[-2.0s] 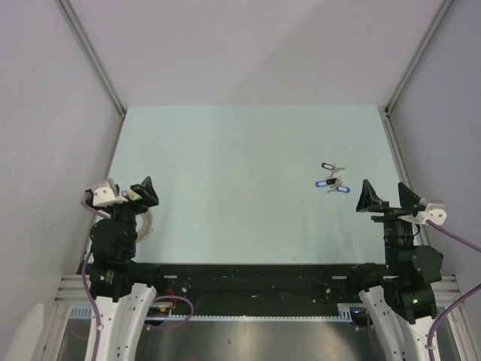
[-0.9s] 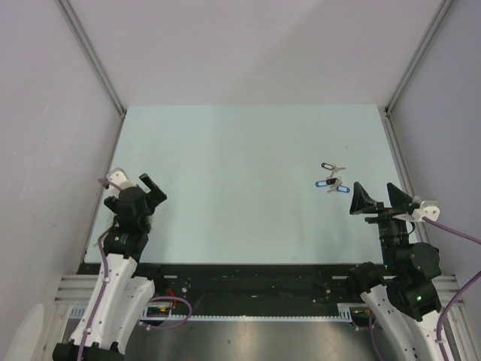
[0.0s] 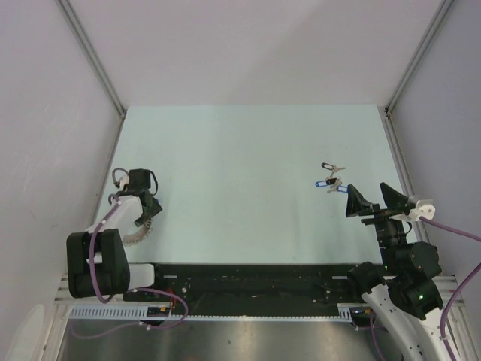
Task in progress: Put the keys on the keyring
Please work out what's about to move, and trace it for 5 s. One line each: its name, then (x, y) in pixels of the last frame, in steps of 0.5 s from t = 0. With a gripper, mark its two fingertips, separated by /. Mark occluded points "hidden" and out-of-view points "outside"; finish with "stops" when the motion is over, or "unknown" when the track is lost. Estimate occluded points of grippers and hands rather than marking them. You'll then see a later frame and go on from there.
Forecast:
large metal keyring disc with tagged keys: (132, 225) (132, 225) (159, 221) (195, 218) (207, 218) (213, 218) stops
robot's left gripper: (142, 222)/(153, 214) (145, 219)/(152, 213) (176, 212)/(180, 211) (224, 205)/(228, 205) (224, 203)/(236, 203) (224, 195)/(237, 202) (230, 210)/(238, 219) (233, 213)/(237, 218) (232, 213)/(235, 216) (230, 200)/(233, 203) (232, 206)/(235, 209)

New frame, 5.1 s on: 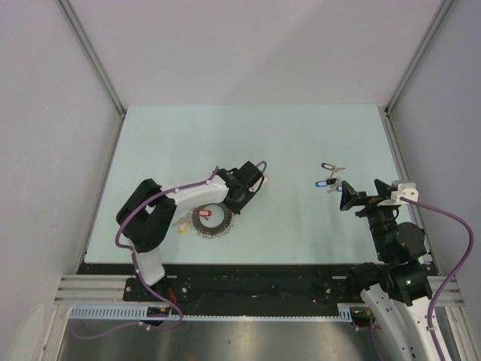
large metal keyring disc with tagged keys: (213, 218) (213, 218) (213, 218) (213, 218) (213, 218) (213, 218) (213, 218) (212, 218) (213, 218) (225, 218) (246, 223)
robot's left gripper: (233, 207)/(235, 209) (234, 211)/(237, 214) (233, 210)/(237, 214) (232, 214)/(236, 219) (232, 214)/(235, 219) (233, 215)/(235, 218) (233, 213)/(234, 215) (232, 213)/(233, 214) (232, 212)/(232, 212) (238, 199)/(238, 199) (240, 206)/(240, 206)
robot's right gripper: (344, 180)/(375, 179) (345, 180)/(375, 179) (345, 180)/(375, 179) (345, 180)/(375, 179) (345, 180)/(375, 179) (345, 180)/(375, 179) (345, 180)/(375, 179) (344, 181)/(375, 179) (339, 182)/(369, 178) (305, 183)/(328, 175) (263, 210)/(277, 192)

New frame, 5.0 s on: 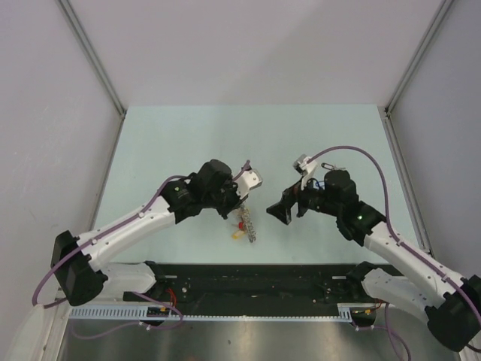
large metal keyring disc with tagged keys: (246, 223) (247, 226) (248, 229) (248, 232) (249, 233) (248, 233) (246, 234) (245, 234) (245, 233) (250, 214) (254, 204)
robot's left gripper: (240, 205)/(240, 205) (243, 212)/(243, 212) (245, 213)/(245, 213) (247, 214)/(247, 214) (247, 216)/(247, 216) (246, 218)/(246, 218) (245, 217)/(245, 217) (244, 216)/(244, 216) (244, 214)/(244, 214) (230, 179)/(233, 185) (241, 183)/(243, 189)
robot's right gripper: (268, 208)/(283, 192) (251, 207)/(254, 196) (249, 213)/(249, 205) (248, 214)/(248, 210) (247, 217)/(247, 215) (247, 217)/(247, 216) (245, 215)/(245, 215) (245, 216)/(245, 215) (245, 214)/(245, 214) (252, 192)/(252, 192) (253, 180)/(253, 180)

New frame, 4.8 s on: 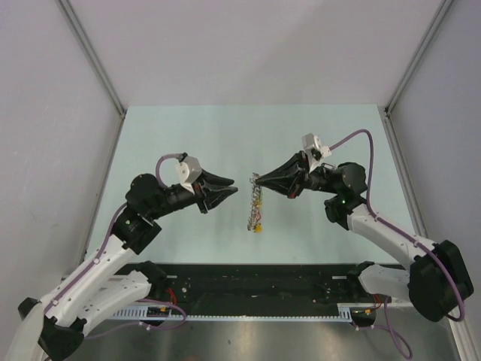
large metal keyring disc with tagged keys: (255, 202) (252, 207) (253, 208) (257, 211) (256, 214) (250, 213) (242, 211) (244, 220) (247, 223) stops
robot's left gripper: (234, 181)/(237, 187) (245, 185)/(246, 189) (248, 184)/(249, 187) (251, 189)/(251, 190) (252, 191)/(252, 191) (246, 192)/(246, 192) (236, 195)/(236, 195) (240, 205)/(240, 205) (242, 204)/(242, 204) (240, 198)/(243, 209) (235, 195)/(239, 214)
robot's right gripper: (256, 179)/(256, 179) (253, 183)/(253, 183) (254, 186)/(254, 186) (254, 186)/(254, 186) (254, 187)/(254, 187) (256, 199)/(254, 181) (257, 200)/(261, 181) (246, 200)/(246, 191) (243, 202)/(243, 200) (244, 204)/(244, 204) (247, 201)/(247, 201)

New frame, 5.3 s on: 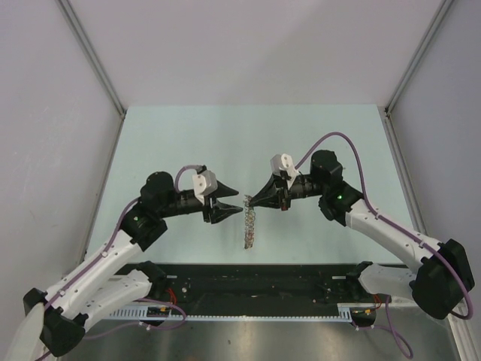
large metal keyring disc with tagged keys: (249, 222) (250, 223) (250, 222) (248, 221) (248, 222) (247, 220) (239, 214) (223, 210) (220, 207) stops
key with blue tag: hidden hidden hidden hidden hidden hidden (339, 189) (339, 189) (339, 189) (341, 189) (324, 190)
robot's left gripper: (239, 193)/(243, 208) (246, 200)/(247, 205) (247, 203)/(247, 205) (247, 204)/(247, 206) (246, 208)/(246, 208) (246, 207)/(246, 207) (235, 199)/(235, 199) (218, 195)/(218, 195) (213, 193)/(213, 193) stops
robot's right gripper: (248, 202)/(248, 202) (248, 203)/(248, 203) (247, 202)/(247, 202) (246, 203)/(246, 203) (244, 205)/(244, 205) (263, 186)/(269, 168) (317, 174)/(333, 172) (337, 182)/(345, 184) (339, 183)/(342, 184) (341, 182)/(341, 182) (334, 175)/(334, 175)

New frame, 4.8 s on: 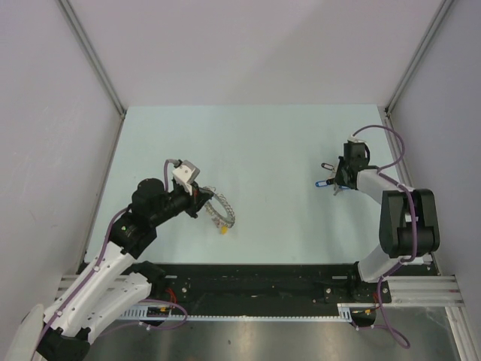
large metal keyring disc with tagged keys: (219, 208) (219, 206) (217, 203) (216, 202) (216, 202) (216, 202) (215, 201) (214, 200) (214, 200) (220, 200) (227, 196)
key with blue tag: (341, 189) (294, 192) (276, 218) (280, 226) (280, 227) (281, 227) (282, 227) (284, 227) (286, 226) hidden (280, 183)
robot's left gripper: (212, 192)/(212, 192) (211, 191)/(211, 191) (208, 189)/(208, 189) (207, 187)/(207, 187) (207, 187)/(207, 187) (207, 187)/(207, 187) (205, 186)/(205, 186) (205, 186)/(205, 186) (205, 186)/(205, 186) (212, 188)/(212, 188) (225, 173)/(225, 173)
robot's right gripper: (341, 180)/(341, 180) (295, 182)/(295, 182) (273, 212)/(273, 212) (282, 219)/(286, 217) (281, 217)/(287, 214) (280, 225)/(284, 223) (281, 228)/(283, 225) (282, 229)/(283, 228) (284, 224)/(284, 224) (283, 187)/(283, 187) (280, 174)/(280, 174)

